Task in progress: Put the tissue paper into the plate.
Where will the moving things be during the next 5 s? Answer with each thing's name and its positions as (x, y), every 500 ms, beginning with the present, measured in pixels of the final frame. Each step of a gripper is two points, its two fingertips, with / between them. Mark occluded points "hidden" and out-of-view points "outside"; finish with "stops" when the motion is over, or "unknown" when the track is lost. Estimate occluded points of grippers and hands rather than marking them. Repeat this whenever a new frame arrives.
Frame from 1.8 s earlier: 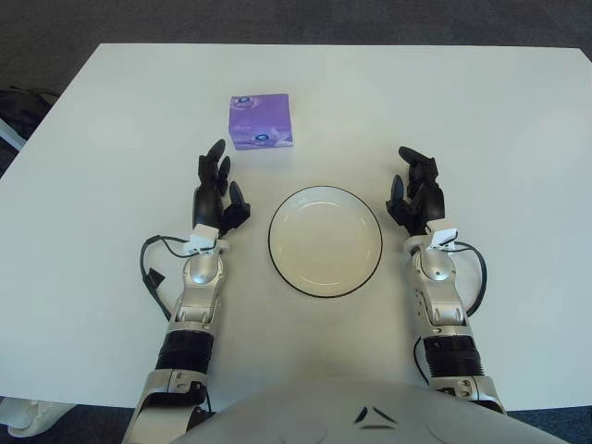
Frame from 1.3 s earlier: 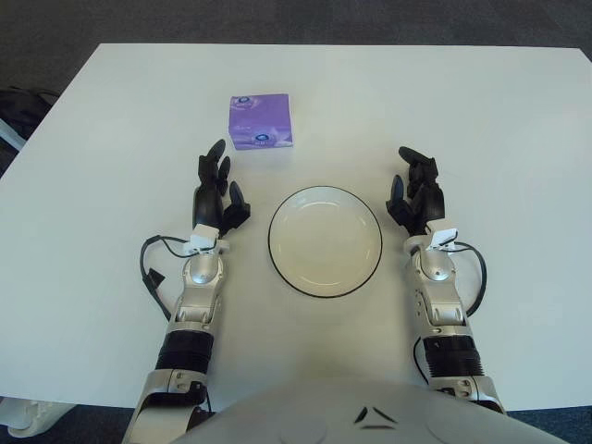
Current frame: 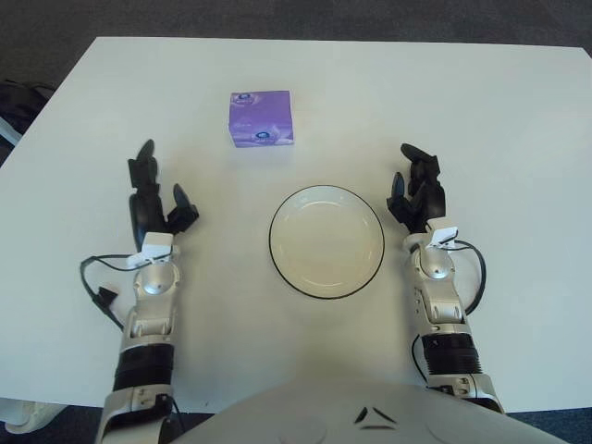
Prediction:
left gripper: (177, 185)/(151, 142) (136, 131)/(78, 64) (133, 83)/(63, 9) (176, 73)/(109, 0) (205, 94)/(169, 16) (228, 120)/(229, 35) (240, 129)/(254, 50) (247, 131)/(265, 60) (256, 129)/(266, 60) (260, 132)/(268, 65) (262, 136)/(270, 71)
right gripper: (399, 174)/(403, 146) (395, 171)/(399, 143) (392, 168)/(396, 141) (389, 164)/(394, 137) (387, 161)/(393, 134) (385, 158)/(392, 131) (384, 155)/(392, 129) (383, 152)/(392, 126) stops

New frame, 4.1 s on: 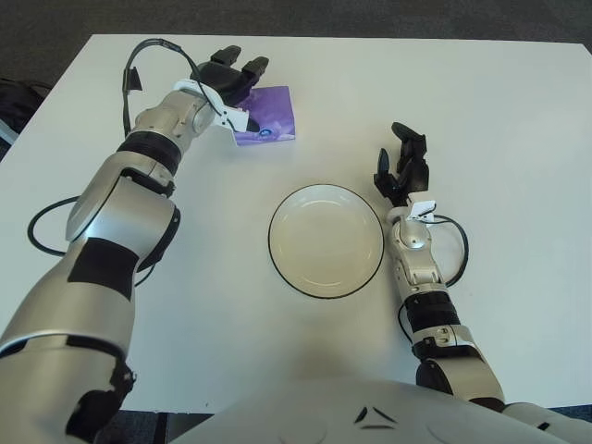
left gripper: (258, 129)/(266, 60) (261, 133)/(269, 66) (263, 137)/(271, 72) (265, 142)/(273, 79) (270, 144)/(278, 81) (273, 146)/(281, 83) (273, 147)/(280, 86) (272, 148)/(278, 90) (271, 148)/(276, 94) (267, 149)/(276, 98) (265, 149)/(275, 100)

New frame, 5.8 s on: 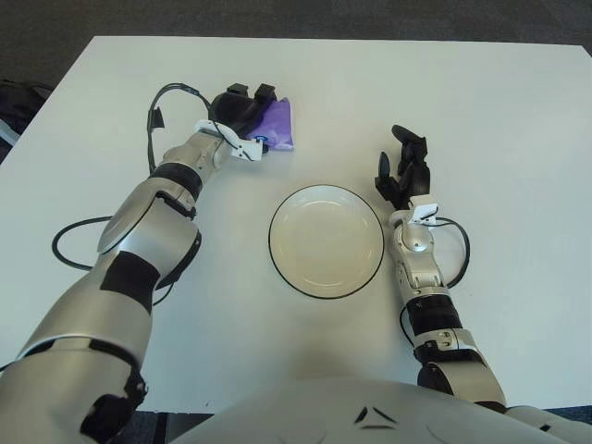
purple tissue pack: (263, 122) (267, 120) (276, 114) (301, 151) (327, 188) (323, 216) (317, 226) (316, 226) (322, 224) (327, 234) (329, 237)
left gripper: (266, 149)/(273, 98) (270, 148)/(281, 96) (276, 144)/(296, 90) (290, 179)/(326, 132) (303, 215)/(356, 174) (297, 238)/(355, 200) (290, 245)/(351, 209) (289, 245)/(349, 209) (293, 246)/(355, 207) (296, 246)/(368, 197) (296, 244)/(374, 190)
right gripper: (383, 154)/(394, 128) (384, 154)/(395, 128) (384, 154)/(395, 128) (384, 154)/(395, 128) (384, 154)/(395, 128) (384, 154)/(396, 128) (384, 154)/(396, 129) (384, 154)/(396, 129) (383, 154)/(395, 129) (385, 147)/(395, 121) (387, 142)/(396, 116)

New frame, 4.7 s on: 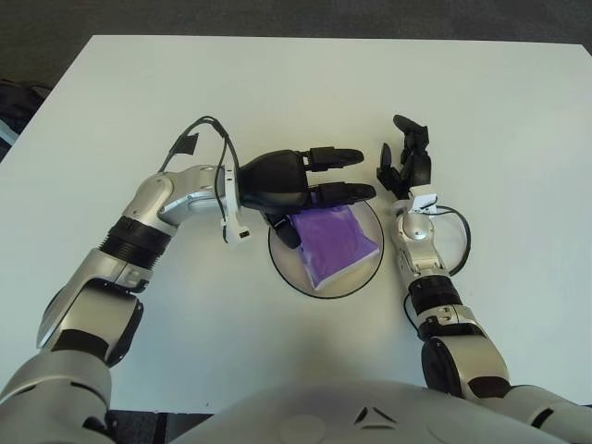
left gripper: (297, 246)/(374, 192) (296, 243)/(374, 188) (291, 219)/(352, 154) (284, 172)/(322, 104) (257, 135)/(300, 78) (231, 123)/(265, 76) (223, 128)/(244, 87) (227, 142)/(234, 103) (227, 143)/(227, 105) (229, 148)/(220, 107) (234, 151)/(220, 107)
right gripper: (386, 144)/(395, 117) (388, 141)/(396, 115) (390, 142)/(401, 117) (391, 146)/(403, 121) (388, 151)/(401, 126) (388, 152)/(401, 127) (387, 155)/(401, 130) (386, 158)/(399, 132) (384, 159)/(397, 134) stops

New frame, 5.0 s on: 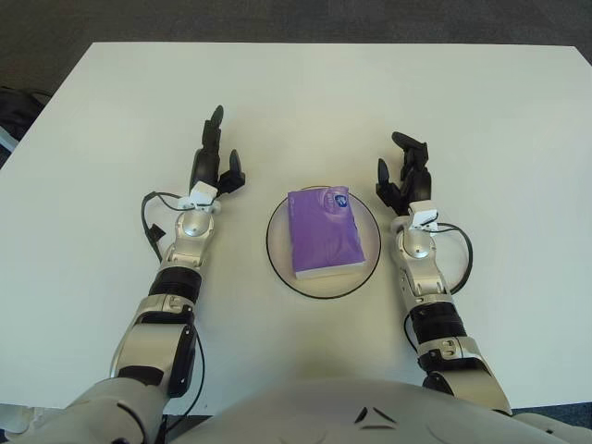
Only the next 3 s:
left gripper: (234, 151)/(220, 107) (234, 158)/(217, 109) (227, 163)/(218, 114) (223, 168)/(221, 119) (227, 173)/(227, 122) (230, 175)/(230, 125) (232, 176)/(233, 127)
right gripper: (381, 160)/(394, 135) (382, 160)/(394, 135) (383, 162)/(396, 136) (384, 164)/(397, 137) (385, 168)/(398, 140) stops

